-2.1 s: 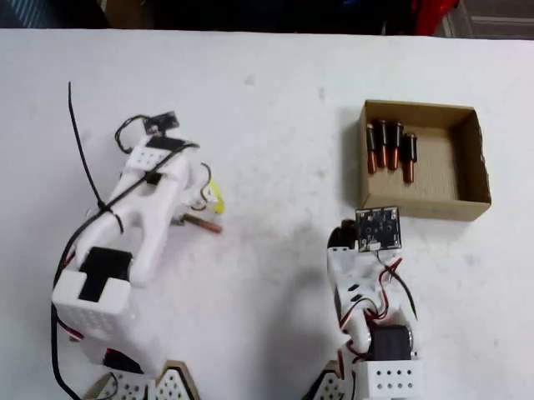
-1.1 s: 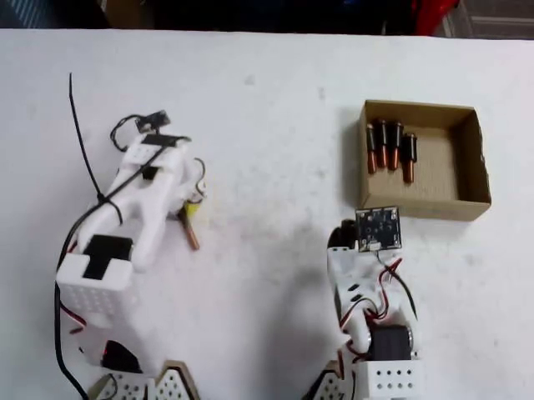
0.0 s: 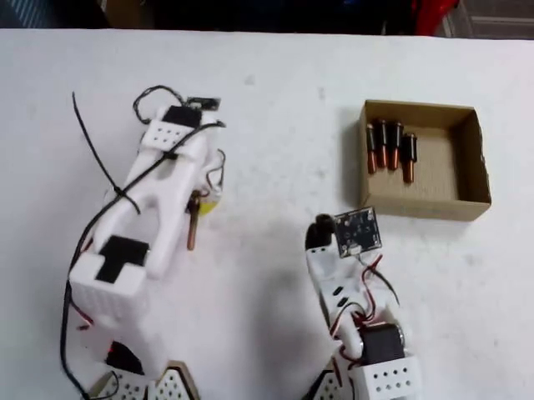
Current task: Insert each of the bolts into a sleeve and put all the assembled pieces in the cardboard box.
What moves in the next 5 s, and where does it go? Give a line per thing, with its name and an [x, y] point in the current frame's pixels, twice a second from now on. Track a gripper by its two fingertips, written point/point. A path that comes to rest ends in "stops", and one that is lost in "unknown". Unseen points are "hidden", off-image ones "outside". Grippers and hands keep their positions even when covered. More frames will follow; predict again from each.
copper-colored bolt: [194, 221] [189, 204] [185, 188] [186, 172] [211, 157] [247, 155] [253, 164] [255, 164] [268, 172] stops
black sleeve: [325, 227] [305, 223] [285, 218] [267, 214] [258, 212] [258, 212] [258, 212] [266, 209] [266, 209] [269, 208] [274, 207]
left gripper: [189, 208]/[201, 212] [183, 193]/[196, 195] [178, 177]/[192, 179] [177, 161]/[192, 161] [199, 144]/[219, 142] [237, 140]/[259, 141] [242, 148]/[264, 149] [243, 148]/[265, 148] [257, 155]/[278, 157] stops
right gripper: [313, 224]/[332, 218] [293, 220]/[311, 212] [273, 215]/[290, 206] [255, 211]/[272, 200] [245, 210]/[264, 198] [245, 210]/[264, 198] [245, 210]/[264, 198] [254, 206]/[272, 194] [254, 206]/[272, 194] [257, 205]/[275, 194] [262, 203]/[281, 192]

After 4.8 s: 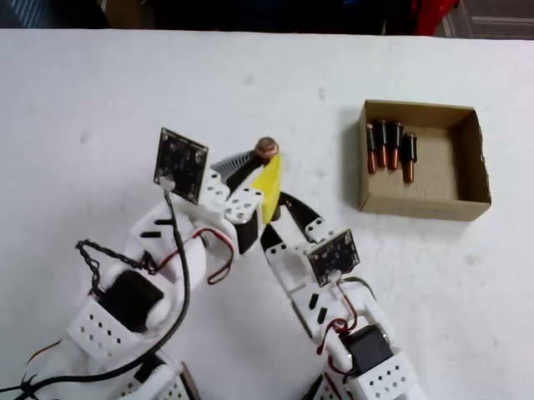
copper-colored bolt: [268, 170] [269, 170] [272, 183] [274, 195] [275, 201] [276, 206] [277, 211] [278, 212] stops
left gripper: [257, 152]/[278, 154] [257, 152]/[278, 154] [261, 166]/[281, 168] [263, 177]/[283, 180] [264, 183]/[284, 185] [262, 183]/[286, 189] [259, 179]/[290, 189] [244, 159]/[277, 166] [205, 150]/[223, 154] [158, 168]/[166, 168] [125, 194]/[130, 195]

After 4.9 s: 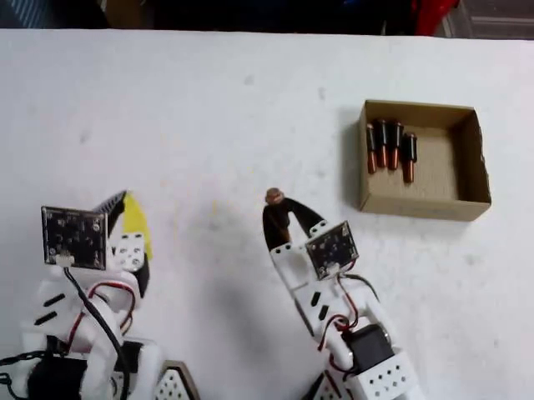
copper-colored bolt: [279, 215] [279, 215] [279, 215] [279, 215] [279, 215] [279, 215] [279, 215] [304, 218] [346, 220] [367, 215] [390, 188]
black sleeve: [279, 212] [279, 212] [279, 212] [279, 212] [279, 212] [279, 212] [279, 212] [304, 216] [346, 218] [366, 211] [389, 183]
left gripper: [124, 192]/[129, 193] [128, 204]/[133, 206] [125, 211]/[130, 212] [129, 225]/[135, 226] [134, 239]/[141, 239] [142, 254]/[149, 255] [144, 260]/[151, 261] stops
right gripper: [266, 206]/[285, 198] [266, 206]/[285, 198] [266, 206]/[285, 198] [266, 206]/[285, 198] [266, 206]/[285, 198] [266, 206]/[285, 198] [266, 206]/[285, 198] [292, 210]/[311, 203] [336, 210]/[354, 207] [355, 202]/[374, 200] [378, 176]/[397, 175]

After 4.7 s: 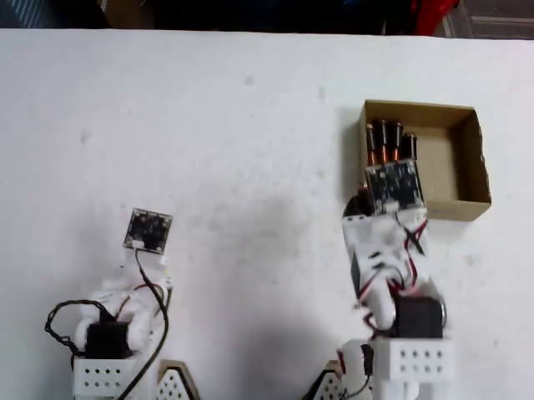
copper-colored bolt: [366, 211] [406, 173] hidden hidden hidden hidden hidden [428, 162] hidden hidden [428, 162]
black sleeve: [365, 206] [406, 168] hidden hidden hidden hidden hidden hidden hidden hidden [428, 155]
right gripper: [354, 198]/[373, 195] [395, 162]/[414, 162] [416, 152]/[434, 153] [426, 151]/[445, 152] [422, 153]/[441, 154] [418, 150]/[440, 152] [406, 141]/[428, 142] [376, 129]/[396, 126] [371, 165]/[388, 161] [373, 208]/[386, 206] [375, 237]/[385, 237]

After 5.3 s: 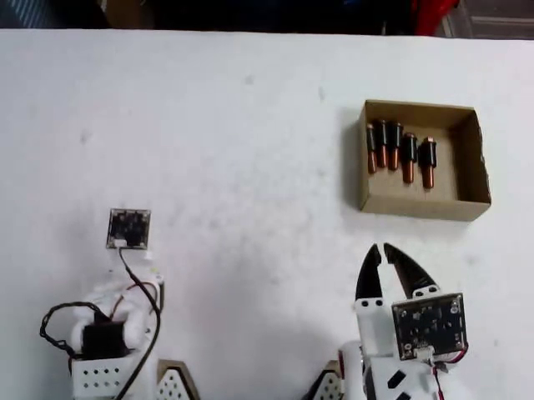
right gripper: [375, 244]/[385, 243] [347, 245]/[356, 243] [335, 238]/[343, 236] [326, 262]/[335, 259] [325, 265]/[334, 262] [344, 267]/[353, 267] [349, 269]/[358, 268] [355, 270]/[363, 270] [359, 271]/[367, 271] stops

